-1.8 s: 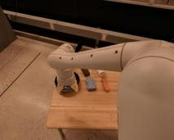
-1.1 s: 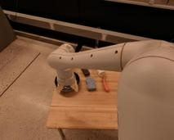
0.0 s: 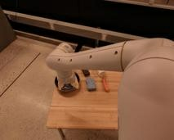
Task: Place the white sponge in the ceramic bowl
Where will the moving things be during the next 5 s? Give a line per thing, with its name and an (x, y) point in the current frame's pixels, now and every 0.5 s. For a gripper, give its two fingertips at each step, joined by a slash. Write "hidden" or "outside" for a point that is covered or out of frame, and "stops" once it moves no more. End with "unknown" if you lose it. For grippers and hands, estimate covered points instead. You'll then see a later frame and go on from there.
robot's right gripper: (61, 88)/(78, 86) (61, 80)/(77, 79) (59, 80)/(76, 79) (60, 80)/(77, 79) (74, 76)/(90, 77) (81, 68)/(95, 72) (81, 70)/(95, 73) (91, 70)/(104, 74) (91, 70)/(103, 76) (88, 74)/(100, 78) (82, 73)/(95, 72)

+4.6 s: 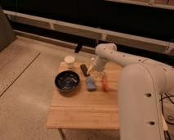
gray-blue sponge: (91, 84) (91, 84) (91, 84) (91, 84) (91, 84) (91, 84) (91, 84) hidden hidden (90, 72) (87, 68)
robot's right gripper: (87, 75)/(100, 77) (82, 74)/(94, 72) (89, 80)/(101, 75) (88, 81)/(100, 77) (86, 80)/(98, 79) (85, 80)/(98, 79) (84, 82)/(96, 80) (85, 84)/(96, 82) (89, 82)/(90, 82) (90, 72)/(91, 72) (86, 65)/(87, 64)

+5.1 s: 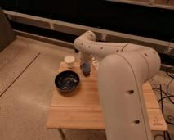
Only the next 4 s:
gray-blue sponge: (86, 67) (77, 66) (71, 72) (69, 75) (69, 78) (69, 80) stops
robot's right gripper: (84, 64)/(86, 64) (75, 64)/(76, 64) (69, 70)/(70, 70) (67, 76)/(68, 75) (69, 78)/(69, 78) (68, 79)/(70, 79) (63, 80)/(74, 77) (63, 80)/(75, 77) (62, 79)/(74, 76)

